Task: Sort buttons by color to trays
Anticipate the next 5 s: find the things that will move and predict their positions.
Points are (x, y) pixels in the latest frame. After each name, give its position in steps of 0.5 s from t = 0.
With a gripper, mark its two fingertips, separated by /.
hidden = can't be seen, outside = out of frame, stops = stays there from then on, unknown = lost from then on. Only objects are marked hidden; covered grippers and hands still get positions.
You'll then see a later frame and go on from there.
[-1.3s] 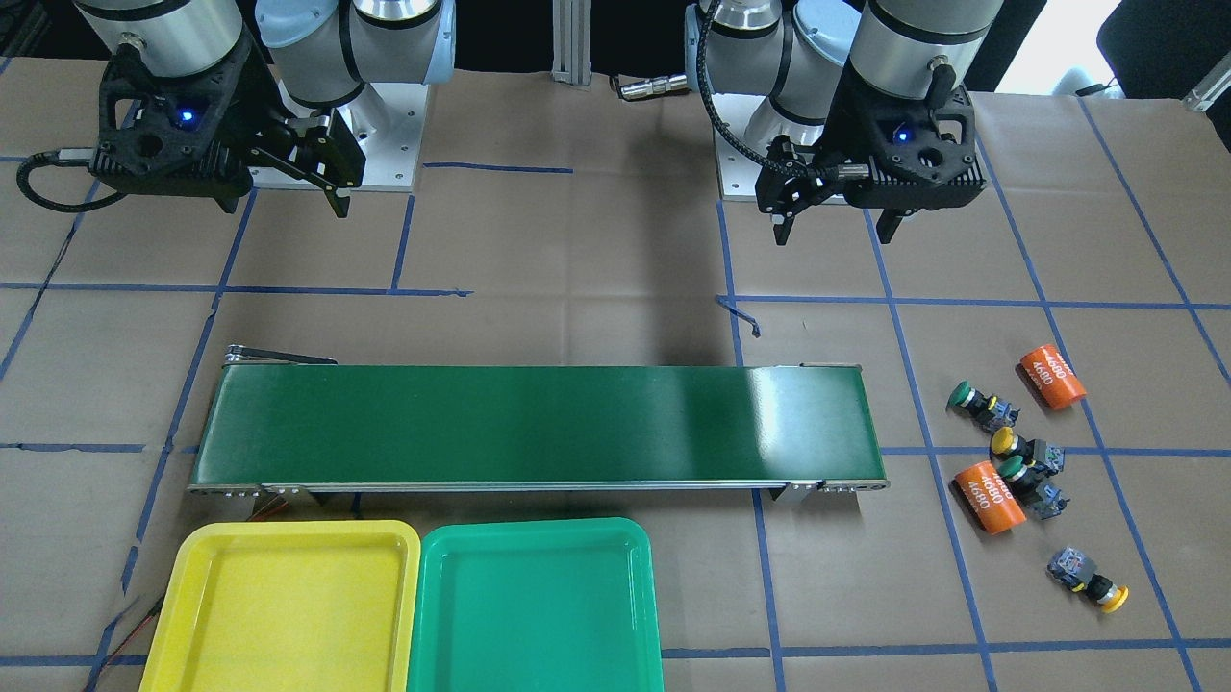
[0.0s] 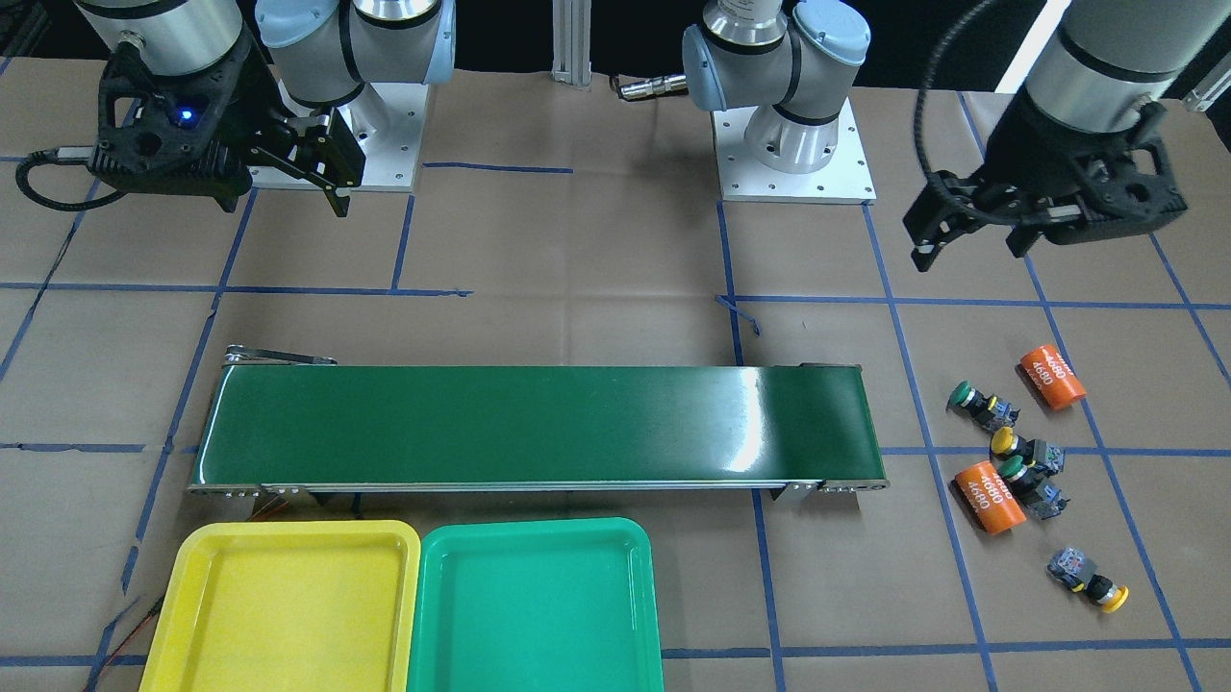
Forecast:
orange cylinder with white lettering: (1052, 375) (1052, 375) (1052, 375) (1052, 375) (1052, 375) (1052, 375) (1055, 387) (1058, 400) (1012, 411) (919, 416) (827, 421)
robot's left gripper: (1003, 255)/(916, 267) (1071, 285)/(997, 296) (1109, 327)/(1043, 333) (1119, 359)/(1054, 357) (1097, 383)/(1034, 382) (1083, 384)/(1025, 384) (1076, 378)/(1030, 379) (1078, 392)/(1043, 389) (1021, 420)/(984, 400) (914, 439)/(887, 407) (834, 442)/(824, 406)

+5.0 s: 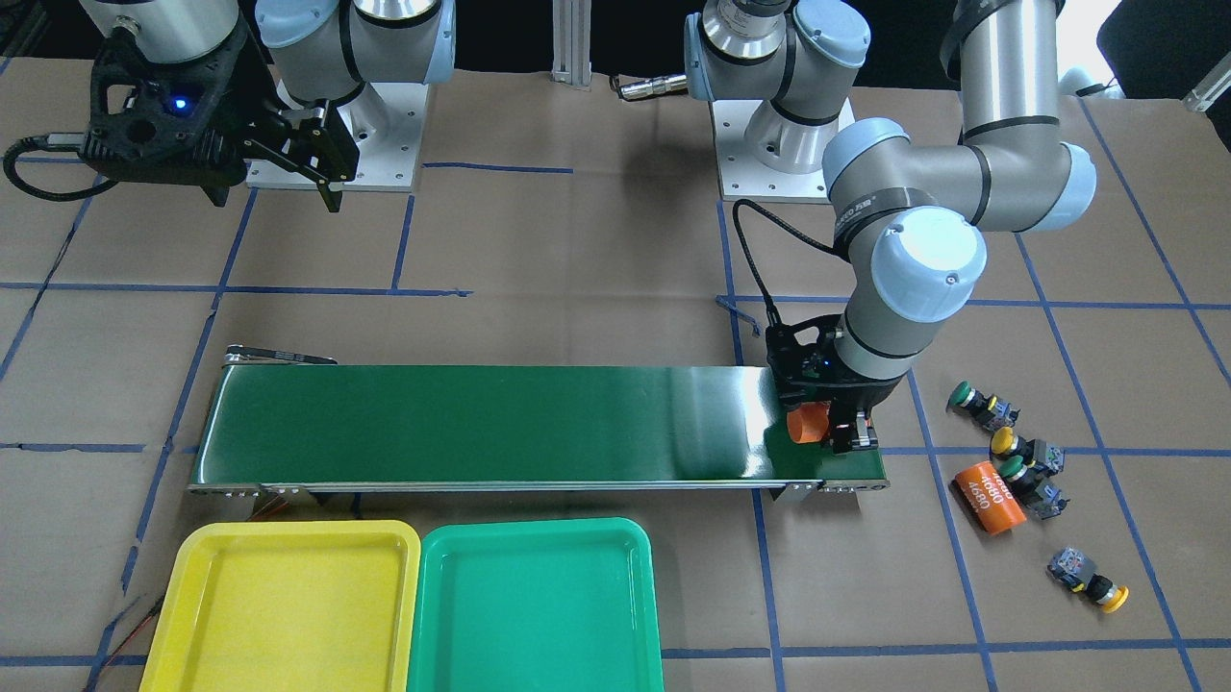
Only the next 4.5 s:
orange cylinder with white lettering: (819, 421) (784, 422) (749, 422) (712, 423) (671, 421) (628, 421) (585, 421) (541, 421) (497, 421) (453, 421)
orange cylinder with white lettering: (989, 496) (989, 496) (989, 496) (989, 496) (989, 496) (989, 496) (989, 496) (994, 500) (1000, 503) (959, 468)
robot's left gripper: (829, 441)/(820, 405) (805, 436)/(798, 392) (838, 444)/(820, 378) (965, 445)/(914, 386) (1027, 478)/(952, 444) (1040, 501)/(965, 495) (1023, 500)/(959, 502) (1007, 505)/(965, 506) (1016, 505)/(974, 501) (981, 479)/(941, 458)
robot's right gripper: (333, 204)/(229, 199) (340, 189)/(239, 217) (365, 178)/(292, 236) (389, 197)/(345, 268) (408, 202)/(377, 276) stops

